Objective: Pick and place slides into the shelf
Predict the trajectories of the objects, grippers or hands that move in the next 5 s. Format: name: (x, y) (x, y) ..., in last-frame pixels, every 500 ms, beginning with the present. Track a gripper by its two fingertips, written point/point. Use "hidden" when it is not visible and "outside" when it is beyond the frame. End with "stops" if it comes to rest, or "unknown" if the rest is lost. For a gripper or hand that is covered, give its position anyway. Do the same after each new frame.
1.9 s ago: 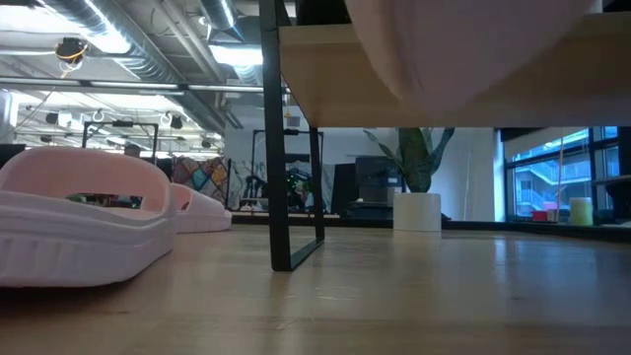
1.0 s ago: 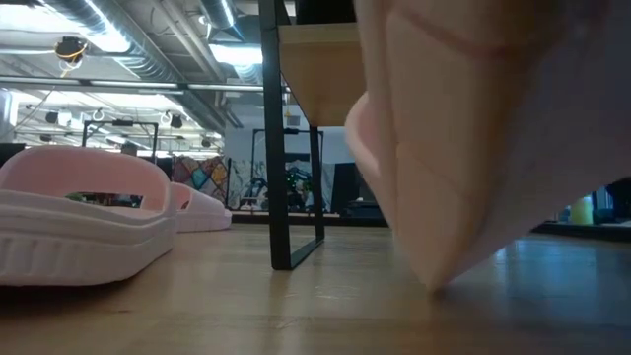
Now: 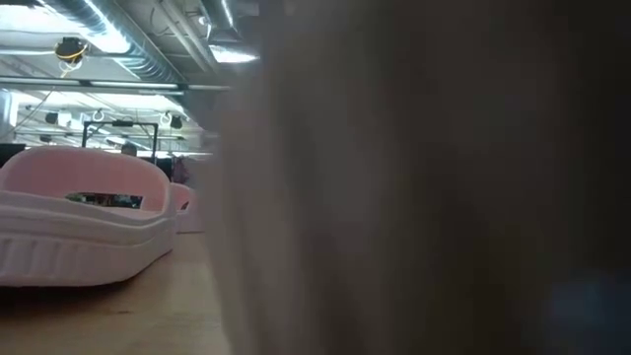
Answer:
pink slide sandal: (424, 177) (416, 222) (409, 258) (409, 258) (409, 258) (409, 258) (409, 258) (409, 258) (409, 258) (428, 260) (439, 268)
robot's left gripper: outside outside outside outside outside outside outside (230, 93)/outside (303, 120)/outside (434, 107)/(180, 226) (477, 294)/outside
robot's right gripper: (582, 222)/(545, 193) (626, 264)/(550, 207) outside/(557, 170) outside/(580, 94) outside outside outside stops

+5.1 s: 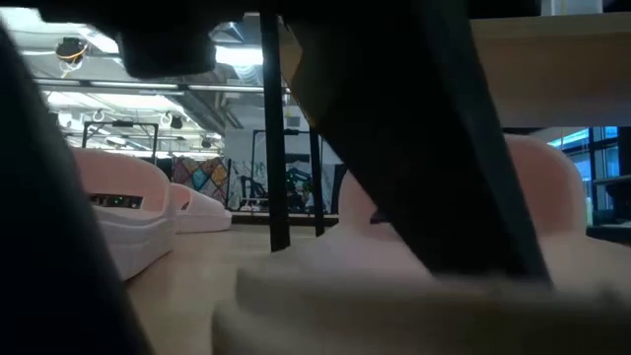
pink slide sandal: (439, 271) (446, 268) (458, 264) (478, 264) (436, 252) (427, 249) (418, 245) (401, 238) (386, 230) stops
robot's left gripper: (493, 304)/outside (526, 275)/outside (506, 291)/outside (474, 308)/(462, 323) (411, 275)/(407, 280) (369, 275)/(365, 279) (368, 275)/(352, 293) (367, 252)/(324, 295) (372, 212)/(328, 249) outside outside

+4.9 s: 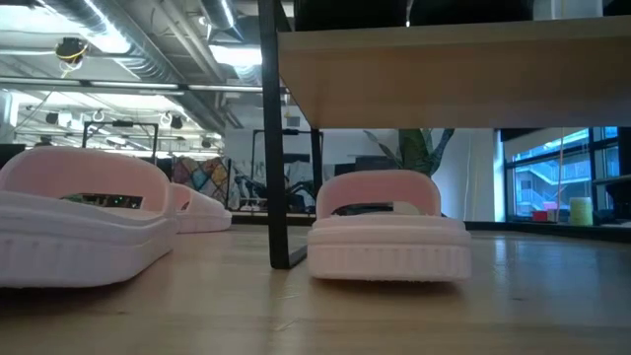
pink slide sandal: (179, 209) (179, 209) (179, 209) (179, 209) (180, 209) (183, 209) (180, 197) (157, 138) (179, 51) hidden hidden
robot's left gripper: outside outside (211, 0)/outside (218, 105)/(207, 109) (184, 178)/(167, 189) (186, 189)/(175, 205) (196, 198)/(194, 200) (188, 156)/(188, 156) (185, 4)/(185, 4) outside outside
robot's right gripper: outside outside outside outside outside/(506, 5) outside/(500, 4) outside/(499, 2) outside/(506, 9) outside/(516, 17) outside/(534, 20) outside/(542, 15)

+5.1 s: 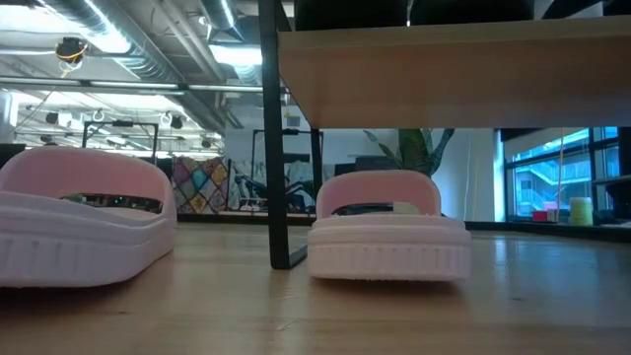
pink slide sandal: hidden (625, 49) (623, 81) (621, 112) (619, 143) stops
robot's right gripper: outside/(542, 15) outside/(554, 24) outside/(561, 19) outside outside outside outside outside stops

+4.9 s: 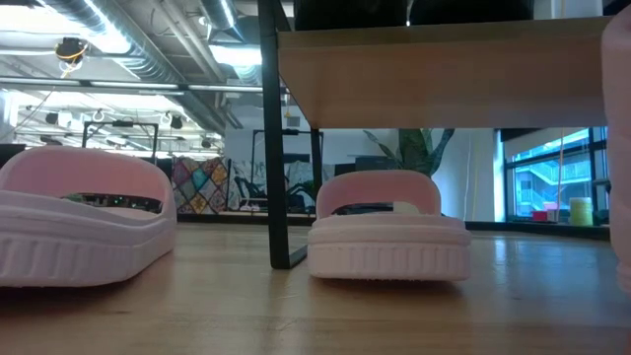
pink slide sandal: (624, 143) (609, 158) (611, 157) (609, 160) (614, 165) (615, 175) (608, 197) (579, 226) (557, 247) (542, 245) (539, 241)

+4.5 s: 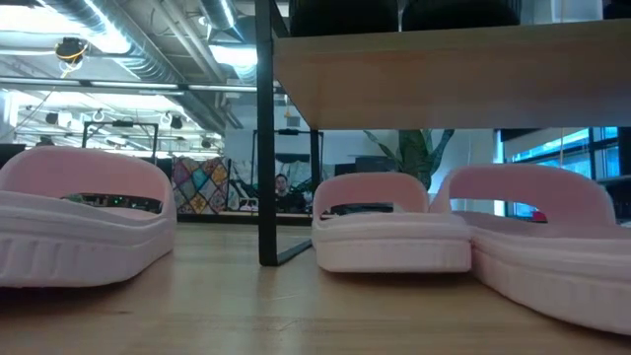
pink slide sandal: (542, 245) (539, 241) (536, 237) (534, 234) stops
robot's right gripper: outside outside outside/(622, 238) (613, 243)/(592, 231) outside/(570, 215) outside outside outside outside outside outside

